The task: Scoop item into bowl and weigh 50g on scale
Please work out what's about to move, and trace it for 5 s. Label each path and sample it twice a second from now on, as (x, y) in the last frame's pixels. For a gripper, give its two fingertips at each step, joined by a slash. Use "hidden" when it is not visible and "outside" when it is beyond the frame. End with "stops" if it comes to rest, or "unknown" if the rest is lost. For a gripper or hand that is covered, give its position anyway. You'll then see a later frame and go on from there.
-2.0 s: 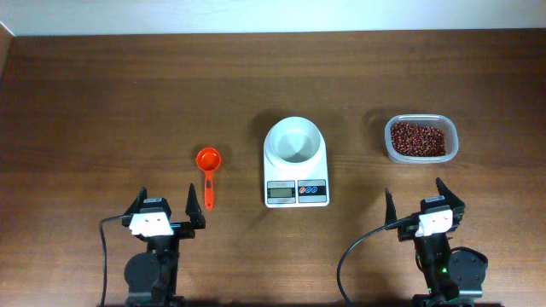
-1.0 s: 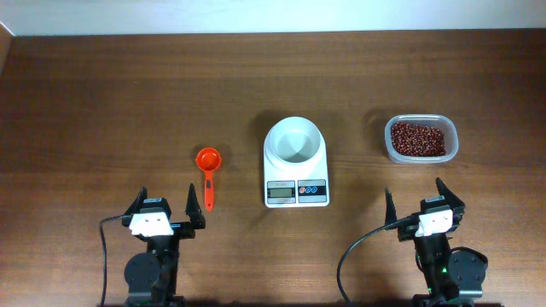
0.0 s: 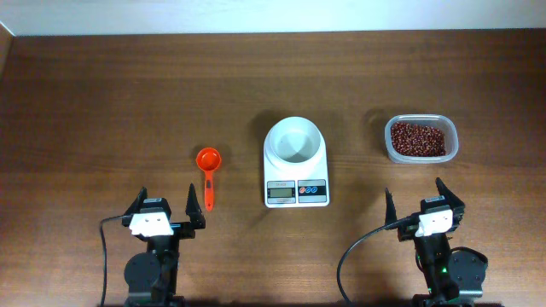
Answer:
robot's left gripper: (146, 189)/(191, 185) (146, 189)/(191, 185) (146, 189)/(191, 185) (146, 189)/(191, 185) (146, 189)/(191, 185) (146, 189)/(191, 185) (146, 189)/(191, 185) (146, 189)/(191, 185) (146, 189)/(191, 185) (147, 185)/(192, 182) (167, 168)/(172, 167)

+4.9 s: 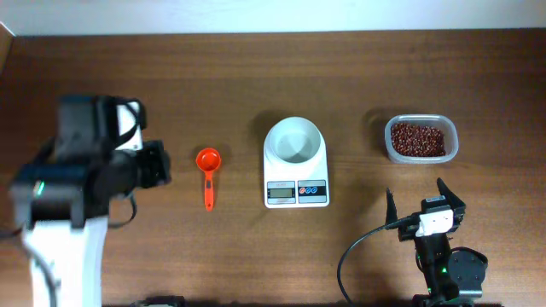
orange measuring scoop: (208, 171) (208, 171) (208, 171) (210, 160) (234, 129) (270, 108) (322, 102) (374, 95) (423, 129) (427, 141) (429, 141)
robot's left gripper: (140, 163)/(172, 156) (194, 191)/(228, 185) (199, 180)/(219, 177) (208, 167)/(214, 166) (236, 114)/(237, 109) (259, 117)/(259, 111) (273, 119)/(273, 114) (251, 120)/(270, 96) (210, 131)/(250, 128) (220, 137)/(258, 135) (219, 137)/(258, 135)
robot's right gripper: (390, 187)/(437, 177) (390, 187)/(437, 177) (390, 187)/(437, 177) (390, 187)/(437, 177) (395, 154)/(441, 141) (270, 136)/(293, 124) (274, 128)/(280, 126) (342, 99)/(342, 99) (445, 123)/(445, 123) (431, 132)/(432, 132) (425, 108)/(453, 109)

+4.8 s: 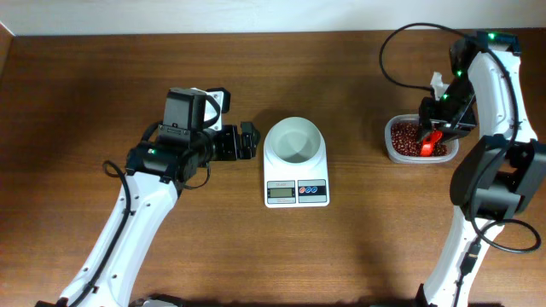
robot's left gripper: (220, 137)/(258, 135) (215, 135)/(254, 133) (213, 136)/(253, 133) (272, 153)/(272, 153) (321, 192)/(321, 192) (306, 191)/(306, 191) (305, 190)/(305, 190) (306, 191)/(306, 191) (303, 192)/(303, 192) (302, 191)/(302, 191) (301, 179)/(301, 179)
robot's right gripper: (418, 137)/(438, 138) (426, 131)/(457, 136) (431, 131)/(431, 131) (421, 101)/(466, 102) stops

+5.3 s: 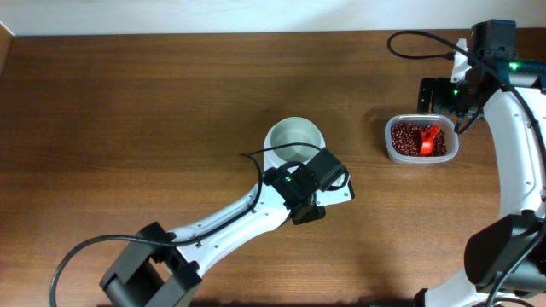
robot's left gripper: (309, 196)/(309, 196) (302, 192)/(302, 192) (302, 191)/(302, 191) (320, 184)/(320, 184) (141, 106)/(141, 106) (126, 142)/(167, 128) stops

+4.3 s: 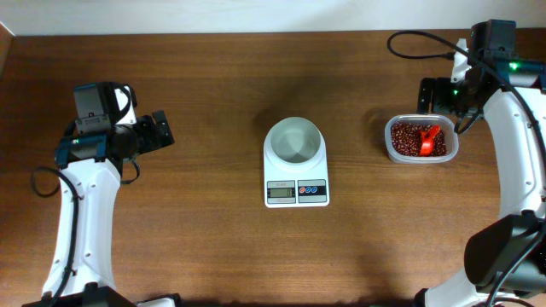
robot's left gripper: (126, 142)/(167, 128) (126, 142)/(167, 128) (126, 142)/(167, 128) (126, 142)/(167, 128) (126, 142)/(167, 128) (197, 123)/(202, 122) (240, 115)/(261, 112) (259, 133)/(285, 132) (260, 135)/(282, 134) (235, 116)/(258, 111) (234, 117)/(258, 112)
robot's right gripper: (421, 101)/(466, 102) (421, 101)/(466, 102) (421, 101)/(466, 102) (421, 101)/(466, 102) (421, 101)/(466, 102) (423, 93)/(466, 94) (431, 118)/(461, 123) (423, 130)/(427, 130) (428, 131)/(428, 131) (418, 138)/(430, 139) (421, 124)/(437, 125)

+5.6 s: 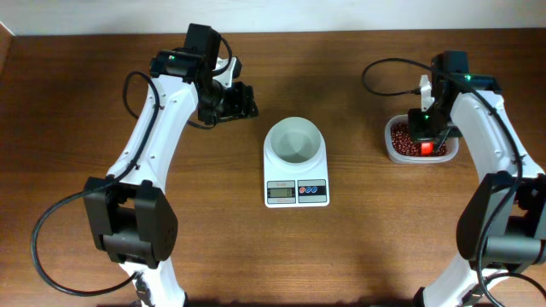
orange measuring scoop: (427, 142) (426, 141) (422, 140) (423, 139) (429, 137) (434, 135) (427, 133) (402, 131) (376, 130) (328, 132) (312, 125)
robot's left gripper: (233, 117)/(258, 112) (223, 105)/(245, 97) (185, 108)/(224, 99) stops
robot's right gripper: (423, 134)/(424, 134) (426, 135)/(426, 135) (422, 134)/(422, 134) (427, 140)/(427, 140) (437, 138)/(438, 138) (451, 140)/(451, 140) (451, 137)/(451, 137) (455, 134)/(455, 134) (436, 127)/(436, 127) (340, 135)/(340, 135) (324, 121)/(324, 121)

